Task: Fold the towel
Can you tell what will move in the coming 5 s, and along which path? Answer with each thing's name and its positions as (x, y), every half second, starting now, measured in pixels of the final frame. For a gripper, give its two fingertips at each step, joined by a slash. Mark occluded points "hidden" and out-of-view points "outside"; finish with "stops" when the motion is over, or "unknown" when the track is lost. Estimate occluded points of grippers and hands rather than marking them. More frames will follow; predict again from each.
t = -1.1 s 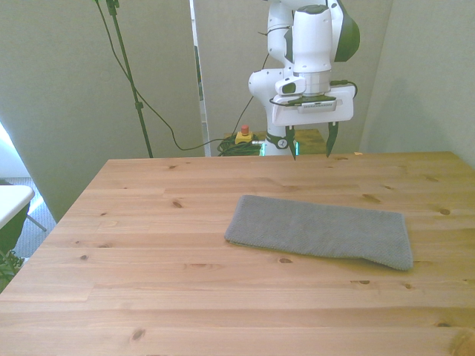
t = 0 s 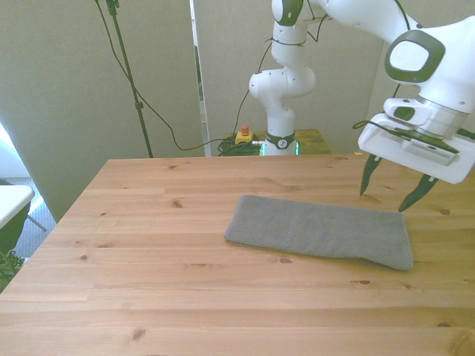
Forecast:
gray towel: (322, 230) (322, 230) (322, 230) (322, 230) (322, 230) (322, 230) (321, 231) (321, 228) (314, 223) (296, 216) (286, 208)
gripper: (361, 192)/(397, 206) (381, 200)/(413, 217) (382, 219)/(412, 237) (376, 222)/(404, 241) (375, 223)/(401, 241) (379, 227)/(404, 243) (389, 236)/(402, 244) (393, 231)/(397, 233) (375, 190)/(375, 190) (327, 168)/(327, 168) (296, 160)/(296, 160)

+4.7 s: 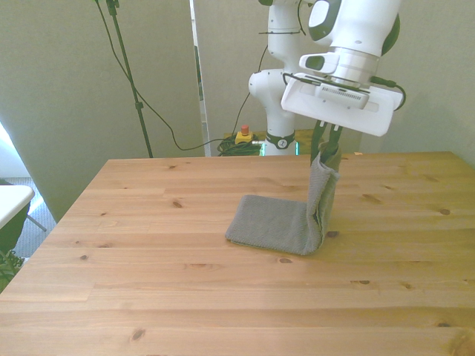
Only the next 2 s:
gray towel: (292, 214) (282, 205) (278, 208) (274, 212) (270, 215)
gripper: (314, 167)/(314, 167) (286, 153)/(286, 153) (263, 174)/(263, 174) (251, 187)/(251, 187) (257, 165)/(270, 168)

